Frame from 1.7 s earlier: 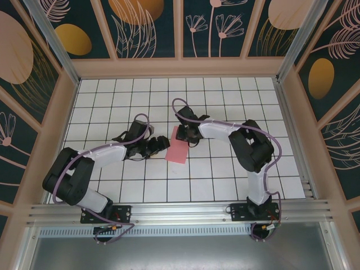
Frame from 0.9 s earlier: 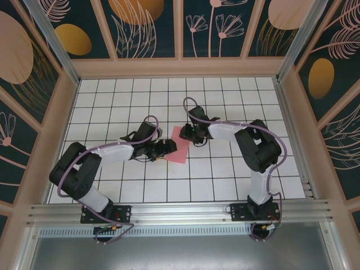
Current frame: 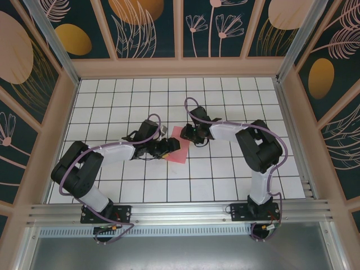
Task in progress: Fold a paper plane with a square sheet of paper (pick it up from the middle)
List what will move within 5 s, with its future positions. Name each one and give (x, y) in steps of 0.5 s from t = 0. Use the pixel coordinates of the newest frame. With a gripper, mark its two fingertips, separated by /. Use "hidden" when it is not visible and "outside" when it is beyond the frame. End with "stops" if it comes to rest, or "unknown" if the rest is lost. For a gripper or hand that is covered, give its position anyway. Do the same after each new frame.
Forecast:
robot's left gripper: (171, 153)/(180, 148) (177, 147)/(184, 142) (177, 148)/(184, 143) (177, 147)/(183, 143) (177, 147)/(182, 144) (178, 147)/(182, 145) (180, 146)/(183, 144) (180, 148)/(182, 146) stops
robot's right gripper: (183, 136)/(189, 139) (184, 137)/(189, 139) (186, 136)/(191, 139) (187, 144)/(192, 146) (185, 147)/(186, 147) stops

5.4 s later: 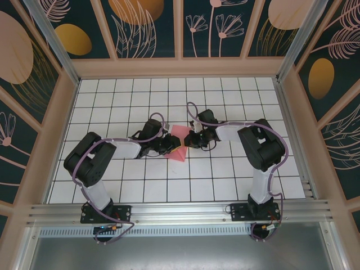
robot's left gripper: (179, 146)/(182, 145) (179, 148)/(181, 146) (178, 149)/(181, 147) (178, 150)/(180, 148) (177, 150)/(180, 148) (177, 150)/(179, 148) (177, 150)/(179, 149) (176, 149)/(178, 147) (176, 146)/(178, 145) (174, 145)/(176, 143) (164, 138)/(168, 136)

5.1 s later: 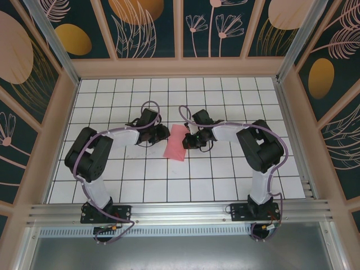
robot's left gripper: (165, 136)/(168, 134) (175, 142)/(176, 141) (174, 144)/(175, 144) (174, 144)/(175, 144) (174, 144)/(175, 144) (174, 144)/(175, 144) (175, 144)/(175, 144) (175, 144)/(175, 144) (175, 144)/(175, 144) (175, 143)/(176, 142) (184, 149)/(185, 148)
robot's right gripper: (184, 147)/(185, 147) (184, 147)/(185, 147) (185, 146)/(185, 146) (179, 155)/(179, 155) (182, 155)/(182, 155) (184, 156)/(184, 156) (189, 158)/(189, 158) (182, 152)/(183, 152) (186, 157)/(187, 157) (188, 159)/(189, 159) (188, 159)/(189, 159)

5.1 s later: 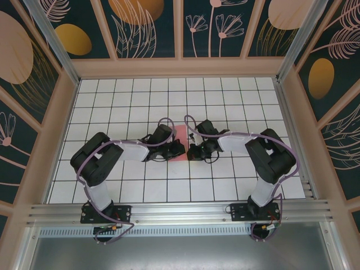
robot's left gripper: (184, 151)/(185, 151) (184, 152)/(185, 152) (184, 152)/(185, 151) (184, 152)/(185, 151) (183, 151)/(184, 151) (176, 147)/(178, 146) (168, 142)/(169, 141) (163, 132)/(168, 129) (161, 145)/(170, 139) (167, 147)/(175, 140) (172, 147)/(178, 142)
robot's right gripper: (188, 159)/(189, 159) (189, 158)/(189, 158) (189, 157)/(189, 157) (188, 157)/(189, 157) (189, 158)/(189, 158) (189, 159)/(190, 159) (189, 159)/(189, 159) (183, 148)/(188, 149) (183, 140)/(189, 141) (183, 140)/(183, 140) (187, 140)/(187, 140)

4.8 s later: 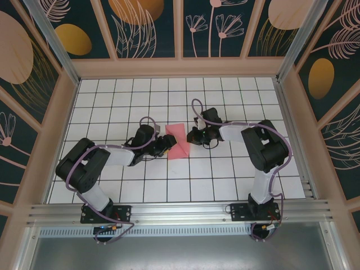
pink folded paper: (177, 141) (177, 141) (177, 141) (173, 138) (159, 128) (147, 121) (155, 128) (163, 132) (170, 136) (170, 137) (174, 137)
robot's left gripper: (171, 148)/(177, 142) (174, 146)/(180, 141) (177, 143)/(180, 140) (176, 141)/(176, 141) (161, 125)/(162, 125) (154, 125)/(155, 125) (162, 134)/(163, 135) (166, 137)/(173, 139) (170, 122)/(188, 122) (137, 139)/(155, 133) (135, 143)/(151, 136)
robot's right gripper: (187, 141)/(187, 141) (186, 140)/(187, 140) (187, 133)/(194, 136) (195, 127)/(208, 132) (204, 126)/(218, 132) (209, 134)/(223, 142) (214, 135)/(228, 145) (219, 135)/(232, 145) (215, 136)/(229, 146) (181, 137)/(190, 140) (167, 135)/(175, 137)

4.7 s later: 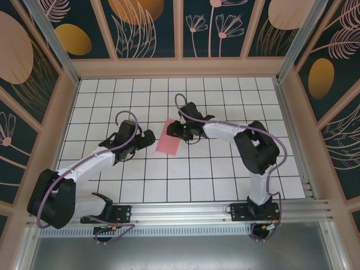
pink folded paper: (170, 137) (176, 137) (181, 137) stops
robot's left gripper: (134, 144)/(151, 137) (136, 140)/(152, 133) (154, 133)/(163, 130) (173, 130)/(177, 128) (174, 135)/(176, 134) (173, 136)/(174, 135) (173, 136)/(174, 135) (174, 135)/(176, 134) stops
robot's right gripper: (169, 133)/(176, 136) (169, 136)/(176, 136) (181, 135)/(190, 134) (193, 140)/(202, 145) (189, 141)/(196, 146) (188, 146)/(195, 150) (187, 146)/(192, 150) (191, 150)/(191, 150) (192, 152)/(193, 152) (187, 142)/(187, 142) (183, 141)/(183, 141)

